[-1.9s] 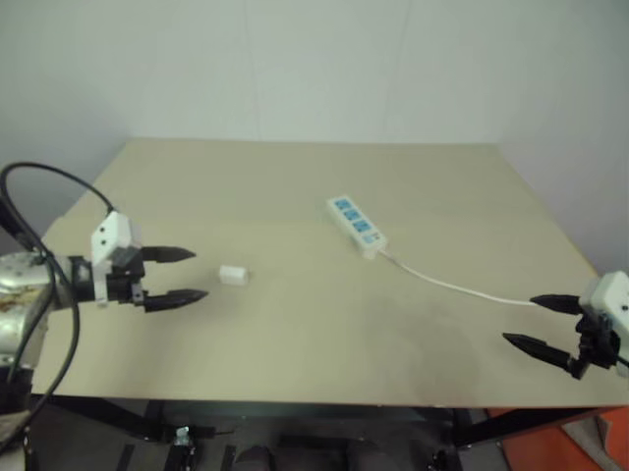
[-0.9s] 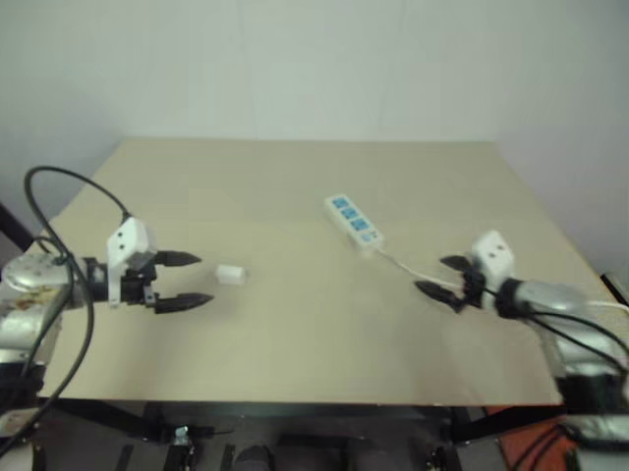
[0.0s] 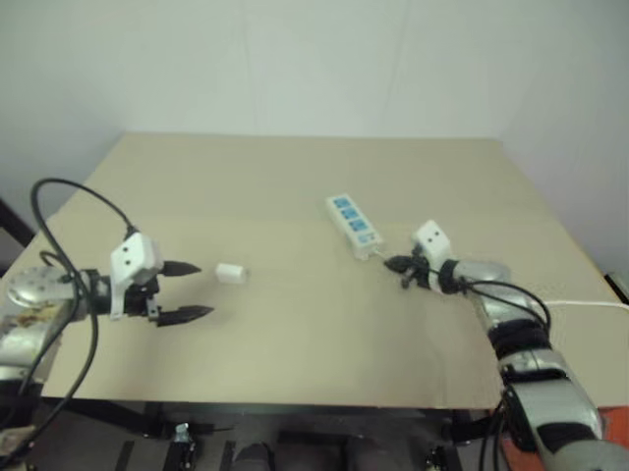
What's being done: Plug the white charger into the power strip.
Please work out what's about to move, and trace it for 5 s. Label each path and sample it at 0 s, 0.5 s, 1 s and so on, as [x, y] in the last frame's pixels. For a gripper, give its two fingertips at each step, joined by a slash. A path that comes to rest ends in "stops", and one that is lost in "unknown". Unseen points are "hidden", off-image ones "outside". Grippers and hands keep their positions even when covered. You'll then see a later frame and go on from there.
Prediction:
white power strip with blue sockets: [356, 227] [367, 264] [367, 267] [367, 266] [366, 266] [362, 267] [357, 268] stops
left gripper: [202, 270]/[214, 309] [212, 270]/[223, 310] [215, 268]/[226, 307] [217, 267]/[227, 306] [222, 266]/[231, 305] [234, 257]/[244, 295] [224, 243]/[247, 270] [224, 254]/[237, 284] [226, 262]/[234, 295] [228, 267]/[235, 296] [233, 268]/[240, 284]
right gripper: [385, 261]/[383, 263] [410, 300]/[398, 312] [407, 283]/[382, 297] [398, 274]/[368, 288] [395, 275]/[364, 287] [392, 277]/[363, 287] [389, 277]/[359, 289] [391, 278]/[361, 290] stops

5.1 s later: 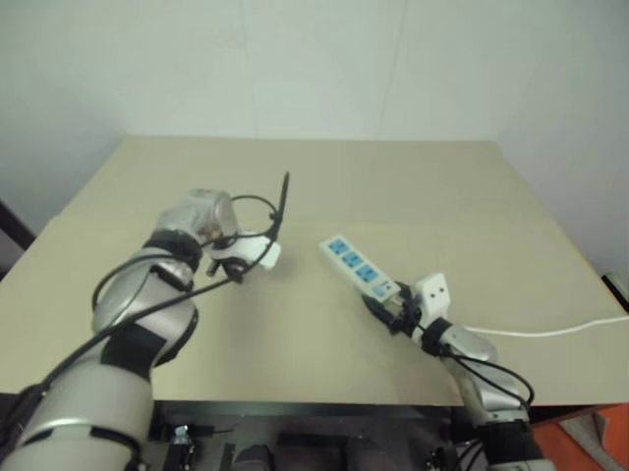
white charger: [233, 272] [284, 215] [288, 276] [308, 292] [313, 299] [316, 298] [313, 305] [312, 308] [312, 311] [312, 314] [319, 307]
white power strip with blue sockets: [360, 272] [330, 283] [300, 314] [297, 315] [297, 315] [297, 315] [295, 317] [296, 317] [298, 318] [298, 320] [303, 312]
left gripper: [234, 268]/[241, 283] [300, 202]/[302, 215] [302, 259]/[302, 269] [322, 278]/[320, 288] [327, 285]/[325, 295] [331, 284]/[329, 293] [328, 292]/[326, 303] [326, 294]/[323, 308] [321, 296]/[318, 317] [308, 294]/[304, 328] [270, 263]/[271, 301]
right gripper: [390, 282]/[361, 294] [367, 284]/[345, 307] [336, 298]/[329, 333] [333, 297]/[326, 333] [333, 297]/[326, 333] [333, 298]/[326, 334] [331, 298]/[323, 335] [333, 299]/[325, 335] [334, 302]/[325, 337] [333, 304]/[325, 339] [348, 297]/[340, 335]

